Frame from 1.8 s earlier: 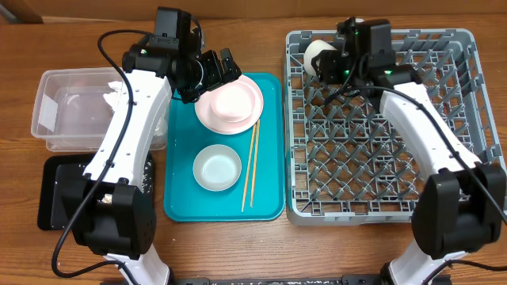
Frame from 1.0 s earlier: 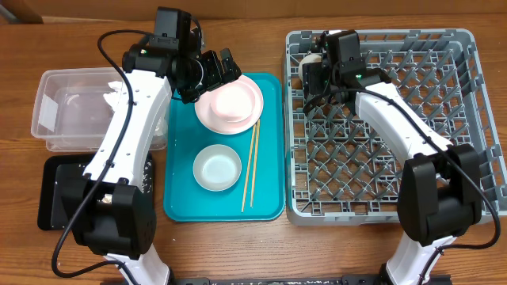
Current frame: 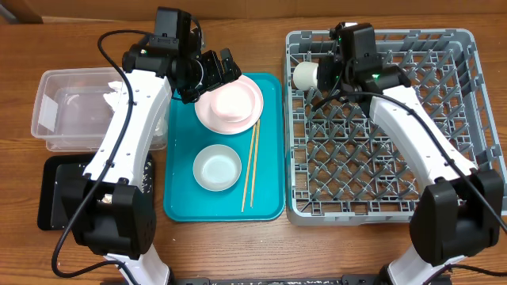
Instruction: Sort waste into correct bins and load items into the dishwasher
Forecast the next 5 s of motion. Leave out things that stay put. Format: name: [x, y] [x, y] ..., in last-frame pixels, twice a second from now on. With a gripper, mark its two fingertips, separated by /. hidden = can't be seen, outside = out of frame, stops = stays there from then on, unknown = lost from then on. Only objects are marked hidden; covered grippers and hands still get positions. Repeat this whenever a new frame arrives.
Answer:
wooden chopstick: [255, 163] [255, 163] [255, 163] [255, 163] [255, 163] [255, 163] [255, 163] [255, 163] [258, 162] hidden [334, 127]
robot's left gripper: [207, 89]/[240, 72] [207, 89]/[240, 72] [207, 89]/[240, 72] [207, 89]/[240, 72] [178, 88]/[207, 65] [145, 99]/[170, 69] stops
robot's right gripper: [325, 69]/[330, 68] [322, 76]/[327, 76] [306, 68]/[316, 67] [287, 95]/[301, 92] [250, 158]/[262, 154] [253, 154]/[262, 152] [256, 153]/[262, 152] [257, 153]/[263, 153] [261, 147]/[261, 147] [316, 128]/[316, 128] [338, 118]/[338, 118]

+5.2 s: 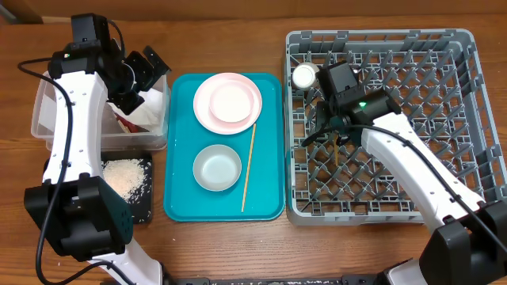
wooden chopstick: [334, 127] [331, 133] [327, 139] stops
wooden chopstick: [249, 168] [249, 168] [249, 168] [249, 168] [249, 168] [249, 168] [250, 168] [254, 170] [263, 172] [311, 161] [330, 155]
robot's right gripper: [335, 118]/[335, 118] [328, 117]/[333, 117] [260, 130]/[267, 130] [235, 133]/[271, 135] [246, 138]/[262, 141] [252, 146]/[261, 148] [254, 146]/[262, 147] [259, 146]/[260, 146] [264, 147]/[265, 147] [319, 126]/[320, 126] [339, 118]/[340, 118]

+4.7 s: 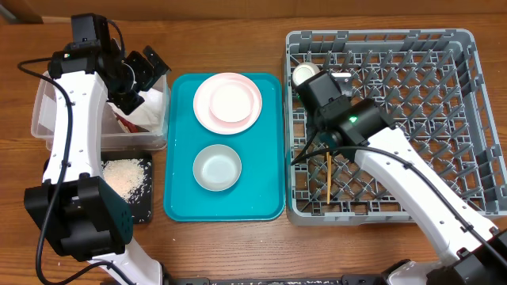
robot's right gripper: [332, 122]/[333, 122] [335, 114]/[335, 114] [331, 120]/[331, 120] [328, 122]/[329, 122] [318, 122]/[328, 122] [236, 138]/[246, 135] [187, 176]/[197, 168] [192, 184]/[200, 176] [197, 186]/[204, 179] [201, 184]/[202, 183] [203, 172]/[203, 172]

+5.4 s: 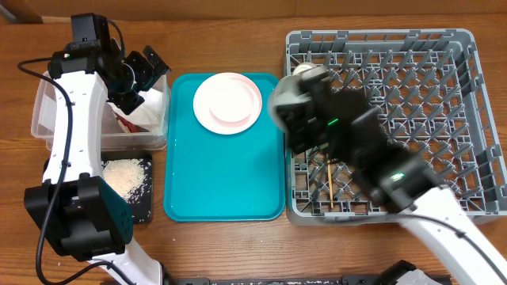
pale grey bowl: [292, 103] [332, 91] [317, 100] [310, 104] [315, 101] [317, 101] [318, 101] [319, 99] [319, 97] [317, 99] [316, 101]
robot's right gripper: [284, 107]/[284, 107] [335, 81]/[335, 81] [313, 88]/[313, 88] [314, 90]/[314, 90] [330, 90]/[331, 94] [342, 88]/[346, 93] [346, 84]/[353, 88] [320, 102]/[320, 102] [317, 87]/[317, 87] [311, 58]/[312, 58] [317, 35]/[317, 35]

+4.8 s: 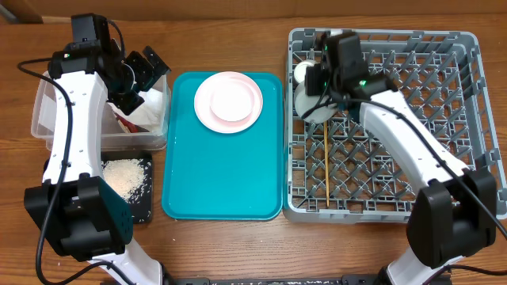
robot's right gripper: [313, 72]/[313, 72] [307, 67]/[307, 67] [303, 61]/[304, 61] [307, 53]/[307, 53] [311, 59]/[315, 58] [313, 87]/[313, 87] [321, 88]/[321, 88] [267, 87]/[271, 87] [212, 111]/[224, 104] [213, 126]/[226, 118] [218, 127]/[227, 121]

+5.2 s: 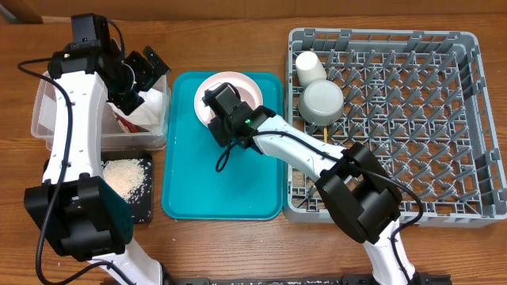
pink bowl: [232, 101] [236, 98] [302, 130] [378, 167] [355, 157] [324, 133] [320, 130] [316, 141] [319, 147] [334, 153] [340, 156]
robot's right gripper: [220, 125]/[227, 121] [222, 115]/[223, 115] [289, 114]/[289, 114] [384, 175]/[384, 175] [361, 165]/[362, 165] [329, 132]/[329, 132] [318, 105]/[318, 105] [322, 129]/[322, 129] [323, 125]/[323, 126] [331, 125]/[331, 126] [337, 123]/[346, 132]

